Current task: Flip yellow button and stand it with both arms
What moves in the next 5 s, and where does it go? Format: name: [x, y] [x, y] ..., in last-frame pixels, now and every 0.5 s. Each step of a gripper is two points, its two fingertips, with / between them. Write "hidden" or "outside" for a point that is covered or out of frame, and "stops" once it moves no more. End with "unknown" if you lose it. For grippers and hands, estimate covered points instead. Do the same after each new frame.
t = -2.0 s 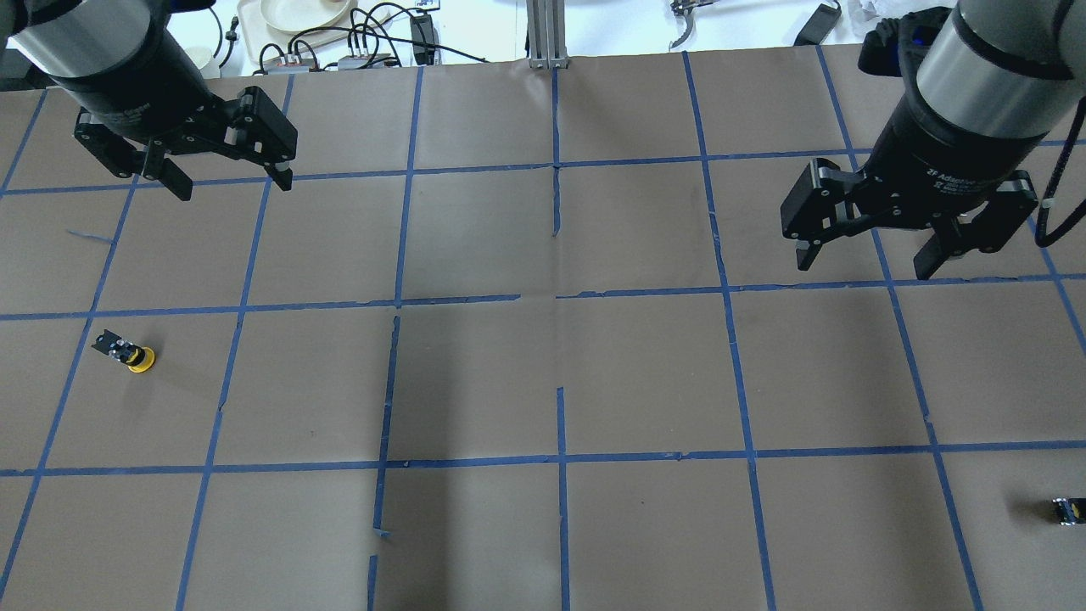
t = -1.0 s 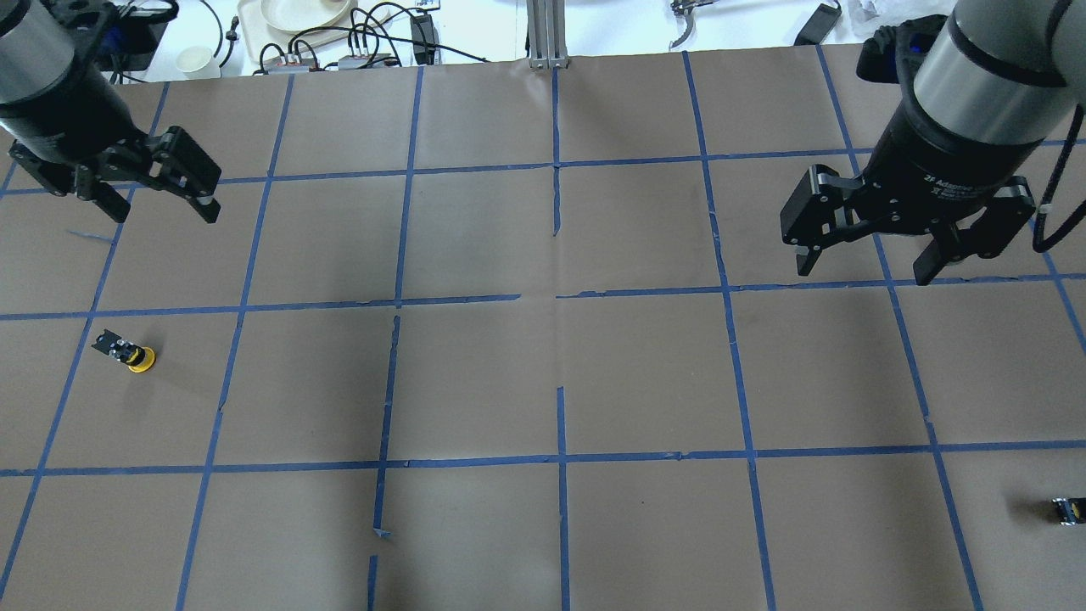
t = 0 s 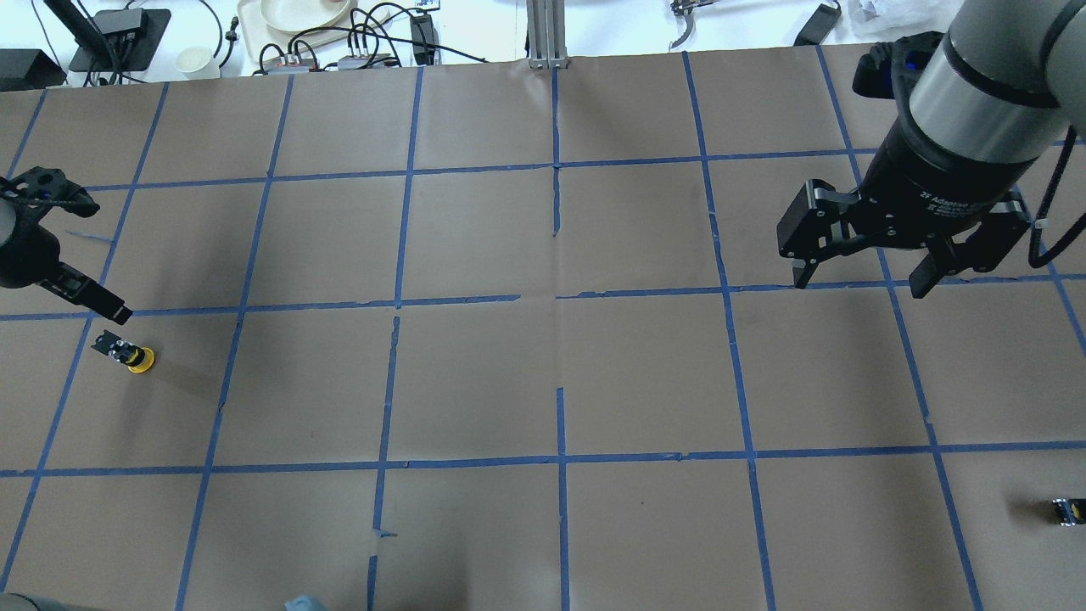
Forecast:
yellow push button: [126, 353] [126, 353] [126, 353] [125, 349] [124, 338] [203, 294] [330, 237] [457, 180] [566, 129] [569, 120] [570, 119]
robot's left gripper: [62, 287]/[113, 312] [70, 310]/[117, 334] [78, 327]/[122, 350] [87, 333]/[118, 353] [93, 326]/[110, 339] [176, 278]/[193, 284] [350, 217]/[368, 209] [489, 177]/[505, 152] [554, 146]/[562, 111] [559, 137]/[564, 101] [560, 138]/[565, 101]
robot's right gripper: [803, 279]/[910, 288] [802, 279]/[910, 288] [802, 279]/[909, 288] [799, 276]/[905, 287] [782, 268]/[886, 286] [778, 266]/[882, 284] [766, 270]/[867, 289] [765, 271]/[865, 291] [764, 258]/[862, 280] [722, 159]/[791, 232] [668, 62]/[704, 174]

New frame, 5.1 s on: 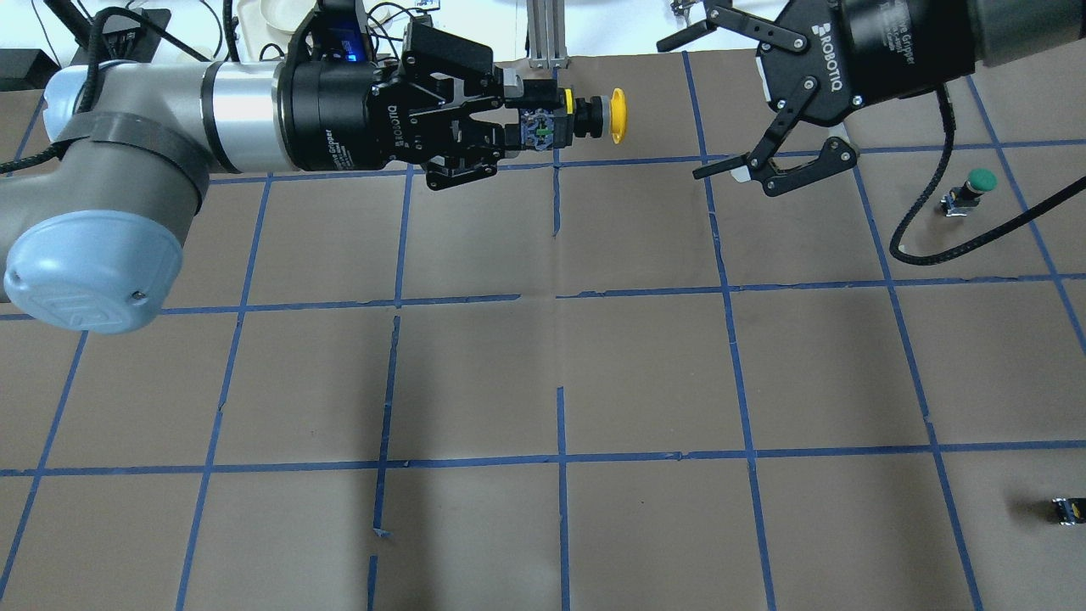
yellow push button: [570, 119] [573, 119] [574, 119] [576, 119] [577, 119] [578, 117] [583, 113] [617, 116] [716, 154] [816, 218] [915, 281]
robot's left gripper: [560, 138]/[566, 101] [563, 139]/[568, 103] [563, 139]/[569, 103] [564, 139]/[570, 103] [565, 140]/[571, 104] [566, 140]/[571, 103] [565, 142]/[571, 101] [544, 163]/[555, 70] [491, 182]/[516, 109] [370, 206]/[427, 168] [223, 196]/[303, 186]
robot's right gripper: [661, 54]/[694, 169] [642, 64]/[664, 178] [627, 66]/[644, 178] [600, 70]/[616, 181] [597, 78]/[611, 171] [596, 96]/[604, 153] [597, 98]/[604, 148] [631, 92]/[637, 140] [726, 151]/[742, 191] [826, 246]/[857, 264] [919, 278]/[947, 277]

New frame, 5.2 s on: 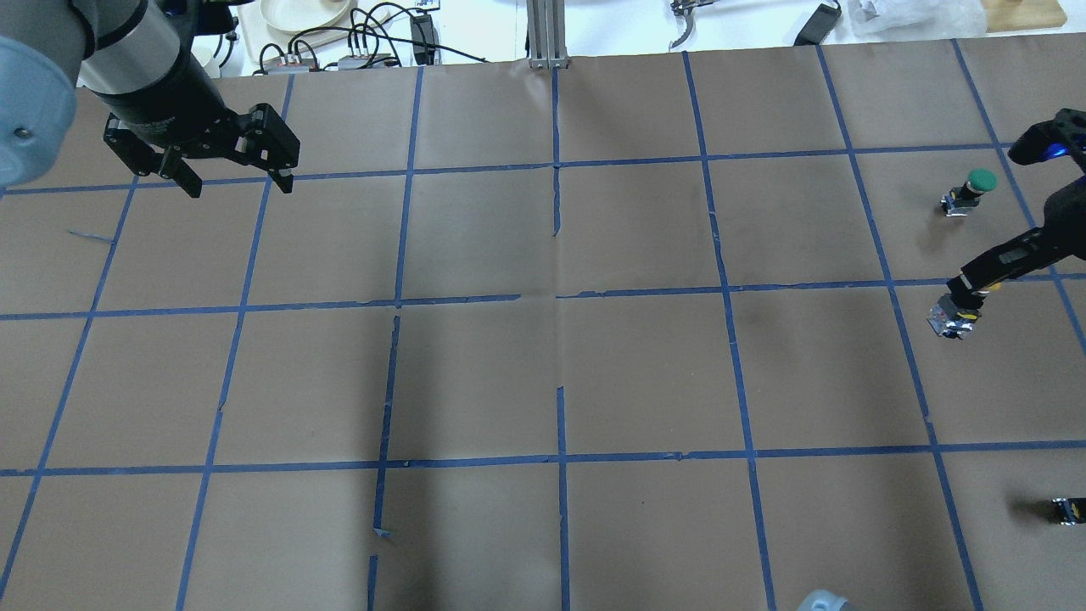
yellow push button: [960, 311] [1014, 315] [1025, 316] [1033, 329] [1030, 329] [1020, 331] stops
robot's left gripper: [199, 190]/[284, 185] [205, 184]/[291, 180] [205, 205]/[294, 201] [210, 212]/[300, 206] [207, 211]/[298, 200] [202, 207]/[295, 197] [203, 203]/[297, 192] [199, 213]/[294, 202] [197, 225]/[291, 213] [188, 211]/[283, 198] [190, 208]/[285, 198]
robot's right gripper: [952, 289]/[977, 281] [1012, 307]/[1025, 287] [1027, 317]/[1030, 291] [1037, 337]/[1035, 310] [1035, 336]/[1031, 309] [1025, 339]/[1021, 309] [1029, 350]/[1022, 302] [1051, 345]/[1054, 285] [1056, 313]/outside [953, 277]/[1034, 267] [870, 287]/[972, 290]

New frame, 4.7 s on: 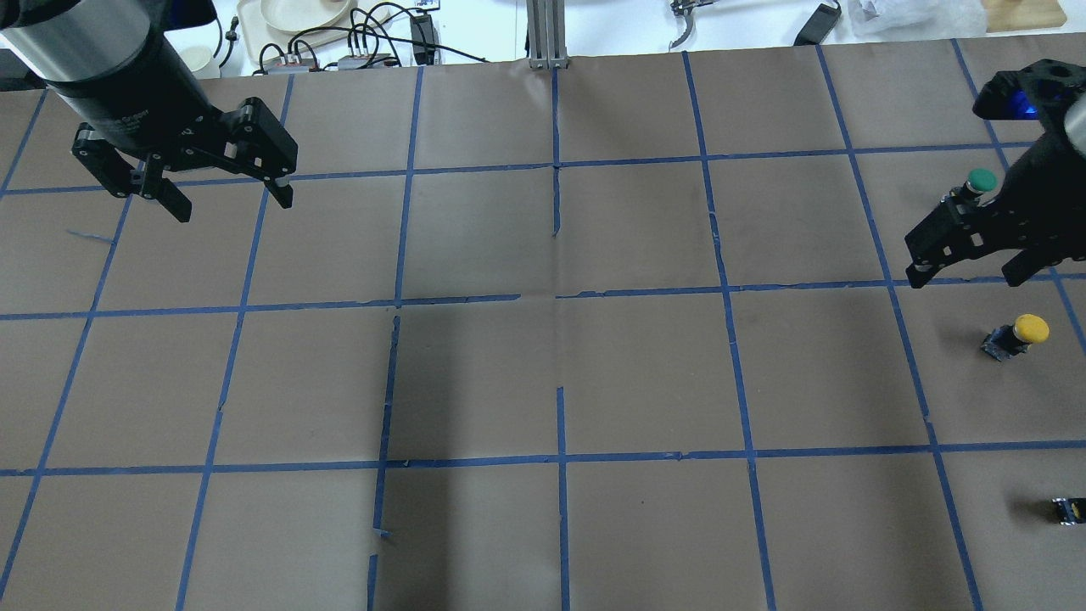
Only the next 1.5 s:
robot's right gripper: [919, 280]/[1009, 278] [848, 288]/[951, 295] [800, 286]/[901, 294] [785, 274]/[885, 282]

